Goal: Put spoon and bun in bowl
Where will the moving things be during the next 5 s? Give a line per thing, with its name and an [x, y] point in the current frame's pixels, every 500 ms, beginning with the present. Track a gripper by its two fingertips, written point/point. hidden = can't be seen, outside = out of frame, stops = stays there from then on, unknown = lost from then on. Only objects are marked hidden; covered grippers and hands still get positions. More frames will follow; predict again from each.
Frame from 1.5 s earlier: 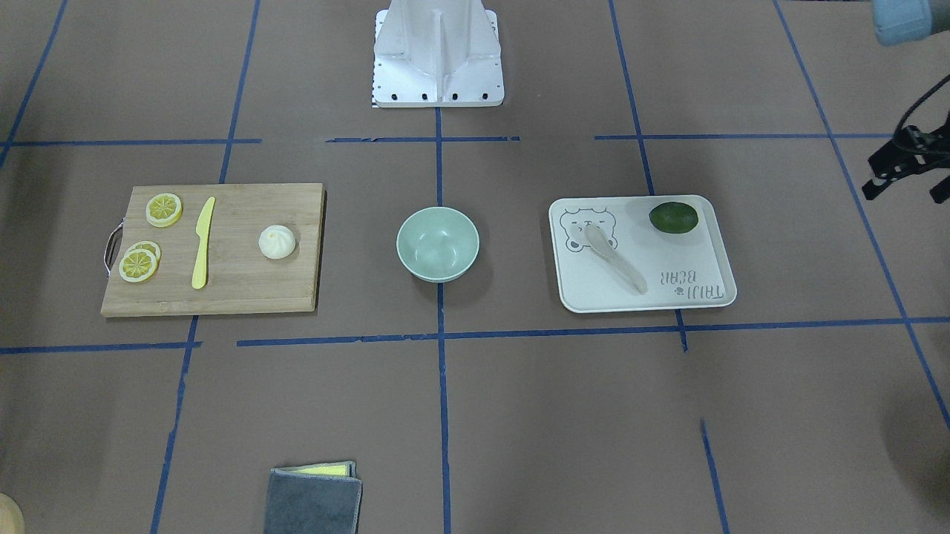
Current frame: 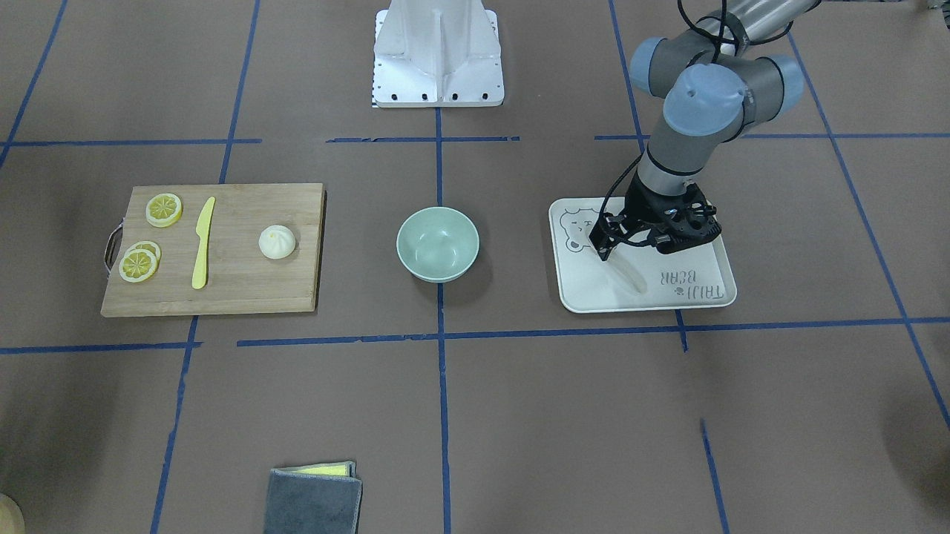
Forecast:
white spoon: [613, 257] [613, 257] [613, 257] [613, 257] [613, 257] [610, 244] [568, 245] [525, 252] [496, 262] [473, 268] [467, 265]
robot's left gripper: [648, 243]/[602, 255] [631, 250]/[589, 261] [628, 255]/[592, 265] [622, 260]/[601, 266] [614, 263]/[611, 264] [609, 249]/[605, 250] [562, 245]/[558, 245] [521, 254]/[518, 255] [496, 266]/[493, 267] [470, 271]/[467, 272] [466, 267]/[462, 268]
robot's right gripper: outside [18, 230]/outside [24, 230]/outside [25, 230]/outside [25, 230]/outside [54, 231]/outside [160, 243]/[101, 245] [266, 235]/[212, 237] [302, 236]/[250, 238] [302, 238]/[253, 240] [291, 243]/[264, 244]

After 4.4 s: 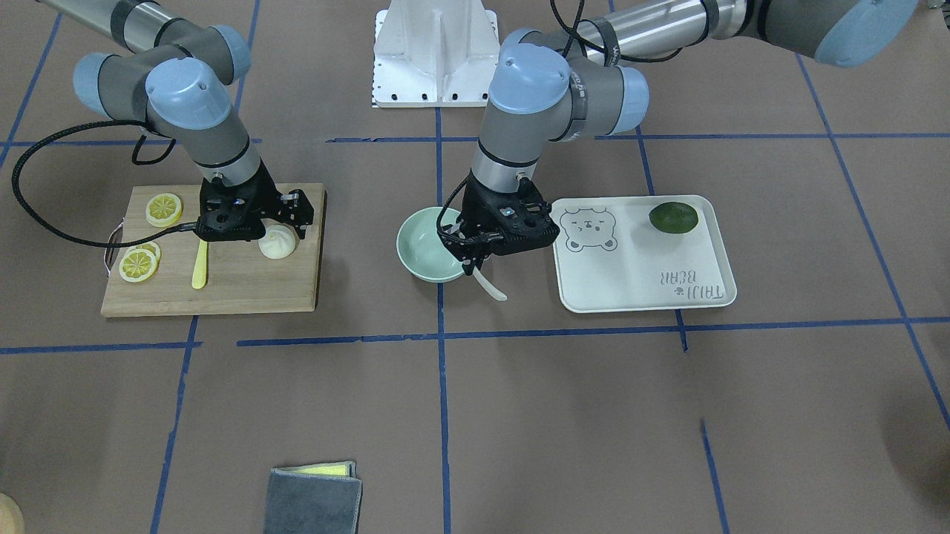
white spoon: [475, 268] [469, 266] [461, 263] [453, 260] stops
white bun: [276, 242] [276, 242] [276, 241] [276, 241] [287, 240] [340, 238] [375, 241] [403, 245] [427, 250] stops
robot's left gripper: [473, 271]/[469, 272] [467, 268]/[463, 269] [462, 265]/[458, 266] [465, 262]/[449, 265] [498, 258]/[446, 267] [574, 262]/[516, 268] [648, 266]/[585, 268] [707, 274]/[640, 274] [792, 286]/[718, 283] [865, 294]/[783, 289] [907, 284]/[825, 275]
robot's right gripper: [302, 238]/[251, 240] [296, 241]/[260, 243] [278, 246]/[271, 247] [274, 245]/[266, 245] [284, 238]/[280, 239] [335, 235]/[330, 235] [409, 236]/[404, 237] [442, 237]/[435, 238] [464, 231]/[425, 236] [471, 228]/[415, 237] [381, 235]/[318, 242]

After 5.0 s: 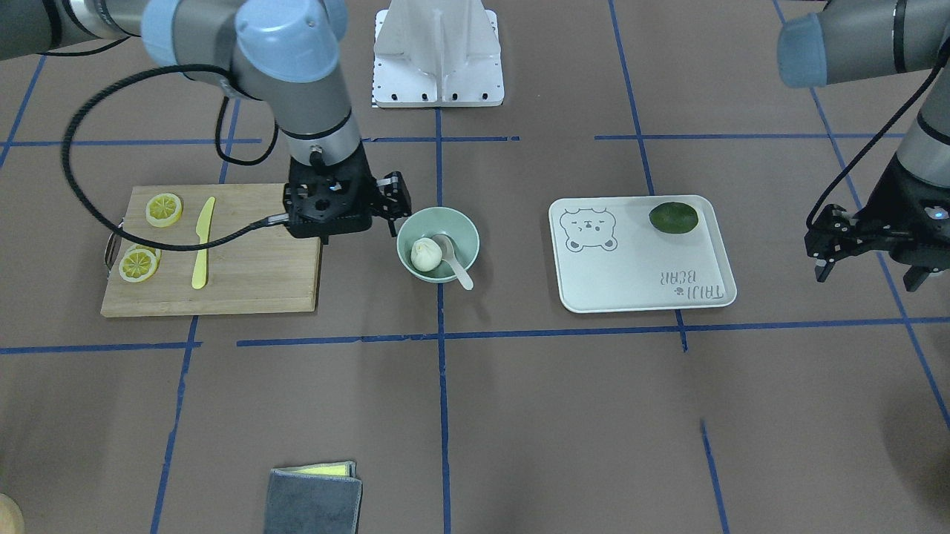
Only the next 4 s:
robot's left gripper: [904, 286]/[821, 278] outside/[906, 260] outside outside outside outside stops
robot's right gripper: [396, 236]/[334, 243] [209, 237]/[137, 248] outside outside outside outside outside stops

